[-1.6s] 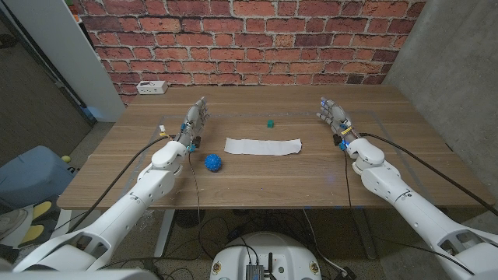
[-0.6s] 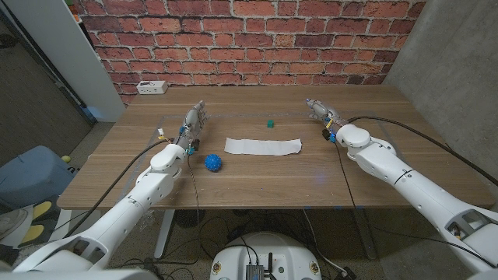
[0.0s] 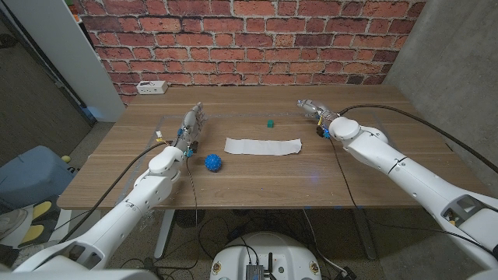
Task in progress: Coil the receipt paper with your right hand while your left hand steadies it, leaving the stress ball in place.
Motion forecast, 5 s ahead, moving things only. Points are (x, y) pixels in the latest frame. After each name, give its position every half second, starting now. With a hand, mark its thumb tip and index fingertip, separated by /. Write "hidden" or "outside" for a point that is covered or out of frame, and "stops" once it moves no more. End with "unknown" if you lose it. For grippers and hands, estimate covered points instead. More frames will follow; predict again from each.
right hand: (306, 115)/(299, 103) (297, 114)/(292, 105) (288, 113)/(285, 107) (282, 114)/(280, 108) (276, 115)/(276, 109) (271, 118)/(272, 113) (270, 122)/(270, 116) (270, 125)/(271, 119) stops

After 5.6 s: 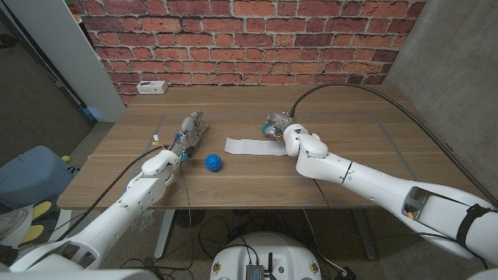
small green cube: (265, 129) (260, 133) (258, 138) (257, 143) stops
left hand: (190, 118)/(200, 110) (190, 118)/(201, 110) (190, 119)/(201, 111) (190, 119)/(201, 111) (191, 120)/(202, 111) (191, 120)/(202, 111) (192, 120)/(204, 111) (198, 121)/(210, 112) (208, 124)/(215, 116) (219, 128)/(220, 120) (224, 131)/(223, 123)
right hand: (265, 131)/(266, 125) (261, 136)/(262, 129) (259, 141)/(261, 134) (258, 145)/(260, 138) (258, 147)/(259, 140) (258, 146)/(259, 139) (258, 145)/(261, 136) (263, 141)/(267, 131) (273, 139)/(276, 129) (281, 144)/(287, 134) (286, 149)/(293, 140)

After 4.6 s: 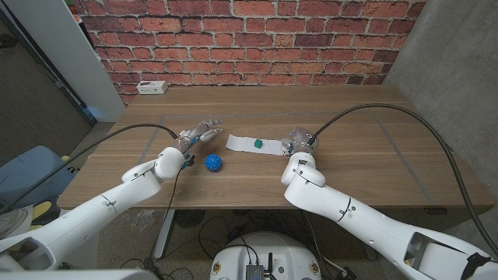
small green cube: (258, 144) (258, 144) (258, 144) (258, 144) (253, 144) (245, 144) (249, 142) (259, 139) (260, 138) stops
white receipt paper strip: (264, 146) (264, 146) (264, 146) (263, 146) (259, 146) (251, 146) (254, 144) (263, 139) stops
left hand: (222, 129)/(221, 121) (225, 132)/(223, 123) (227, 133)/(225, 125) (227, 132)/(225, 125) (225, 131)/(223, 124) (225, 131)/(223, 124) (225, 131)/(223, 124) (226, 133)/(224, 125) (227, 139)/(230, 132) (230, 141)/(233, 134) (232, 141)/(235, 134)
right hand: (282, 145)/(289, 135) (286, 150)/(294, 142) (290, 152)/(298, 146) (293, 150)/(297, 144) (290, 150)/(292, 144) (286, 147)/(288, 142) (286, 141)/(288, 135) (292, 132)/(293, 126) (289, 127)/(290, 121) (284, 122)/(284, 116) (277, 119)/(278, 113)

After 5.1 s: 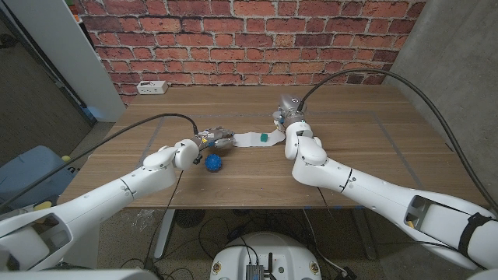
white receipt paper strip: (262, 137) (260, 136) (256, 135) (254, 136) (253, 136) (251, 137) stops
left hand: (232, 141)/(235, 134) (232, 141)/(235, 134) (232, 141)/(235, 134) (231, 141)/(235, 134) (231, 141)/(234, 134) (230, 140)/(234, 134) (232, 138)/(235, 132) (232, 136)/(230, 125) (230, 132)/(228, 120) (233, 135)/(236, 124) (241, 142)/(247, 135)
right hand: (275, 118)/(276, 113) (267, 117)/(269, 113) (258, 118)/(259, 114) (254, 121)/(256, 117) (251, 123)/(253, 119) (247, 125)/(247, 121) (246, 131)/(244, 122) (245, 127)/(241, 120) (246, 120)/(242, 115) (249, 117)/(245, 110) (253, 114)/(250, 107)

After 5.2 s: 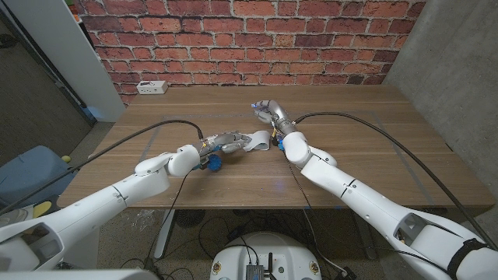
left hand: (245, 145)/(251, 139) (243, 148)/(250, 142) (239, 145)/(246, 139) (237, 142)/(242, 136) (237, 136)/(239, 129) (237, 125)/(235, 116) (233, 113)/(229, 104) (215, 106)/(212, 100) (206, 106)/(203, 100) stops
right hand: (255, 114)/(252, 106) (257, 112)/(254, 104) (258, 111)/(255, 104) (259, 113)/(256, 106) (262, 118)/(259, 111) (263, 124)/(260, 117) (262, 129)/(259, 122) (259, 134)/(256, 128) (258, 138)/(254, 130) (258, 143)/(254, 134) (259, 144)/(255, 138)

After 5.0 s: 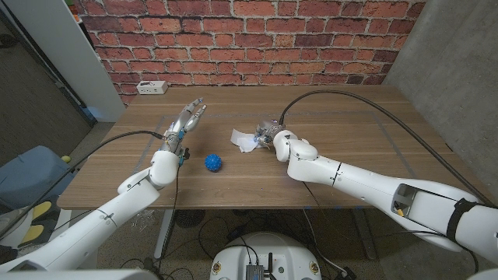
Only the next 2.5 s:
white receipt paper strip: (248, 141) (249, 140) (249, 133) stops
right hand: (259, 144)/(255, 138) (260, 143)/(256, 138) (260, 137)/(256, 129) (260, 133)/(258, 123) (252, 127)/(255, 116) (254, 114)/(255, 103)

